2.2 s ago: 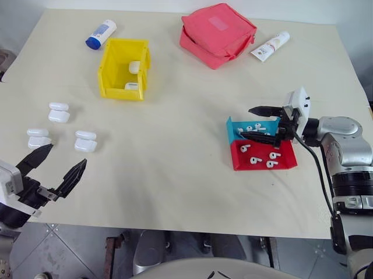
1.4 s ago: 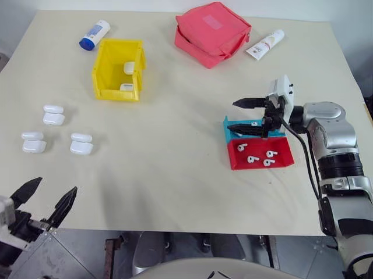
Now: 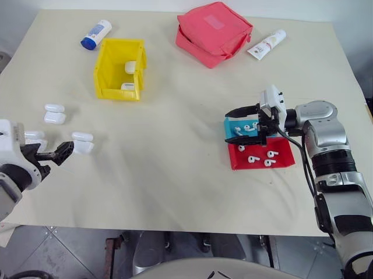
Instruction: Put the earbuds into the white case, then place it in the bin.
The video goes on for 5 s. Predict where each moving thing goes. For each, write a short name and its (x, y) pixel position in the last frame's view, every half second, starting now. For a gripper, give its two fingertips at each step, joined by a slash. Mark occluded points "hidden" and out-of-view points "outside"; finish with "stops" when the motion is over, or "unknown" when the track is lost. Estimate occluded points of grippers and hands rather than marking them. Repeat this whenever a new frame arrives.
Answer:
white earbud case: (83, 143) (84, 142) (85, 140) (84, 141) (83, 141) (82, 141) (82, 142) (115, 116) (174, 110) (207, 137) (212, 151)
white earbud: (253, 159) (255, 160) (256, 160) (255, 160) (255, 160) (254, 159) (254, 160) (256, 160) (257, 160) (260, 161) (261, 162)
white earbud: (248, 128) (250, 129) (252, 129) (251, 128) (250, 128) (250, 128) (250, 128) (252, 129) (253, 129) (257, 130) (257, 130)
left gripper: (41, 144)/(73, 142) (56, 148)/(86, 143) (71, 152)/(94, 143) (78, 146)/(100, 137) (78, 146)/(99, 139) (77, 146)/(97, 140) (76, 146)/(95, 142) (109, 116)/(128, 124) (167, 101)/(185, 125) (203, 125)/(215, 153) (209, 139)/(219, 165)
right gripper: (225, 115)/(224, 140) (226, 116)/(225, 142) (227, 118)/(226, 143) (227, 119)/(226, 144) (227, 119)/(226, 144) (227, 119)/(226, 144) (227, 119)/(226, 144) (227, 115)/(225, 140) (234, 114)/(231, 140) (261, 125)/(252, 151) (292, 144)/(278, 169)

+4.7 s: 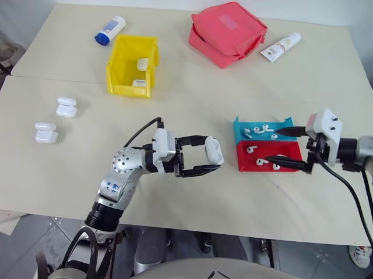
white earbud case: (214, 151) (210, 151) (212, 151) (213, 153) (213, 155) (214, 155) (213, 155) (213, 155) (212, 155) (206, 152) (204, 152)
white earbud: (262, 162) (261, 162) (261, 162) (263, 163) (266, 164) (265, 164) (263, 164) (259, 162) (251, 150) (222, 134) (208, 137)
left gripper: (211, 139)/(221, 166) (207, 139)/(218, 165) (209, 140)/(219, 165) (209, 142)/(220, 167) (210, 144)/(221, 169) (210, 144)/(221, 169) (210, 144)/(221, 169) (210, 144)/(221, 169) (209, 144)/(219, 170) (206, 140)/(213, 167) (203, 138)/(211, 168)
right gripper: (275, 131)/(265, 158) (302, 153)/(287, 177) (278, 154)/(269, 175) (264, 157)/(258, 173) (266, 160)/(259, 171) (266, 161)/(261, 171) (264, 160)/(260, 169) (260, 158)/(256, 165) (251, 145)/(247, 153) (220, 128)/(217, 138) (205, 131)/(203, 141)

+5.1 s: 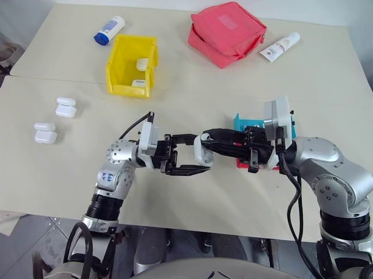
white earbud case: (203, 152) (204, 155) (209, 151) (207, 149) (201, 150) (196, 144) (191, 137) (192, 146) (194, 148) (194, 145) (191, 145)
white earbud: (205, 138) (206, 142) (212, 139) (212, 140) (205, 143) (199, 143) (194, 142) (189, 134) (189, 135) (191, 128) (196, 123)
left gripper: (202, 138)/(210, 169) (202, 141)/(209, 173) (207, 137)/(214, 169) (206, 136)/(212, 167) (201, 137)/(207, 167) (198, 130)/(203, 161) (195, 124)/(200, 155) (192, 133)/(199, 164) (194, 134)/(203, 166) (194, 132)/(202, 163) (192, 131)/(199, 162)
right gripper: (203, 132)/(201, 142) (203, 137)/(202, 148) (208, 133)/(207, 144) (209, 134)/(208, 145) (201, 138)/(201, 148) (196, 137)/(196, 149) (190, 137)/(190, 149) (185, 128)/(186, 139) (185, 130)/(185, 141) (188, 122)/(188, 134) (192, 117)/(191, 128)

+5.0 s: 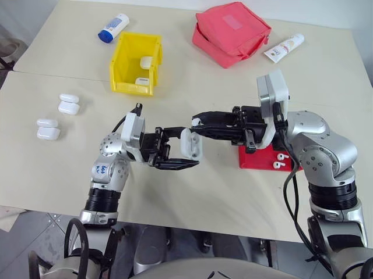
white earbud case: (191, 145) (189, 144) (189, 146) (195, 145) (191, 139) (188, 135) (188, 135) (188, 135) (189, 134) (193, 134) (194, 134)
white earbud: (196, 123) (195, 132) (192, 134) (199, 136) (195, 131) (192, 127) (191, 128) (192, 128) (193, 127) (196, 127) (197, 127)
left gripper: (192, 131)/(199, 162) (191, 130)/(198, 162) (191, 132)/(198, 164) (195, 131)/(202, 162) (195, 126)/(198, 156) (195, 123)/(196, 151) (194, 123)/(196, 151) (194, 124)/(195, 151) (195, 123)/(198, 149) (197, 122)/(202, 149) (197, 121)/(203, 149)
right gripper: (192, 117)/(191, 128) (191, 126)/(190, 137) (188, 128)/(188, 139) (195, 130)/(195, 142) (200, 122)/(199, 138) (207, 115)/(206, 133) (272, 120)/(262, 138) (307, 135)/(291, 153) (311, 124)/(293, 147) (273, 115)/(263, 130) (265, 121)/(257, 133)

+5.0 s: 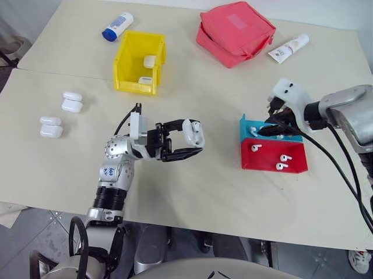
white earbud: (263, 130) (261, 128) (260, 128) (258, 127) (257, 126) (232, 110) (191, 133) (193, 131) (194, 138) (192, 141) (191, 142)
right gripper: (265, 121)/(257, 133) (263, 124)/(256, 133) (262, 124)/(256, 132) (260, 123)/(255, 130) (258, 123)/(254, 129) (231, 106)/(228, 115) (190, 128)/(186, 137) (192, 126)/(189, 135) (193, 133)/(189, 142) (192, 136)/(188, 146) (191, 138)/(188, 147)

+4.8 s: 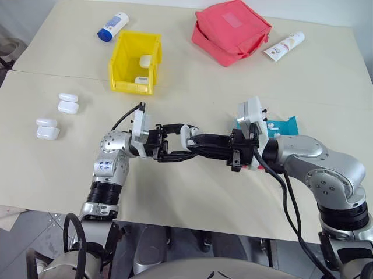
white earbud case: (189, 139) (191, 139) (192, 139) (194, 138) (196, 138) (199, 137) (199, 137) (199, 137) (194, 117) (165, 83) (130, 64)
white earbud: (194, 131) (195, 131) (196, 131) (198, 132) (200, 132) (203, 131) hidden hidden hidden hidden hidden
white earbud: (191, 142) (193, 142) (195, 141) (197, 141) (199, 142) (202, 141) hidden hidden hidden hidden hidden
left gripper: (196, 128)/(198, 153) (197, 128)/(199, 153) (198, 128)/(200, 153) (198, 127)/(200, 153) (198, 126)/(200, 152) (199, 124)/(202, 151) (200, 124)/(202, 150) (200, 124)/(202, 149) (192, 106)/(199, 129) (159, 75)/(175, 92) (122, 54)/(144, 65)
right gripper: (190, 138)/(187, 147) (192, 137)/(189, 146) (195, 137)/(191, 146) (220, 133)/(218, 140) (246, 130)/(244, 134) (262, 124)/(261, 127) (244, 123)/(243, 126) (226, 121)/(225, 124) (230, 121)/(227, 129) (241, 112)/(235, 130) (240, 100)/(232, 125)

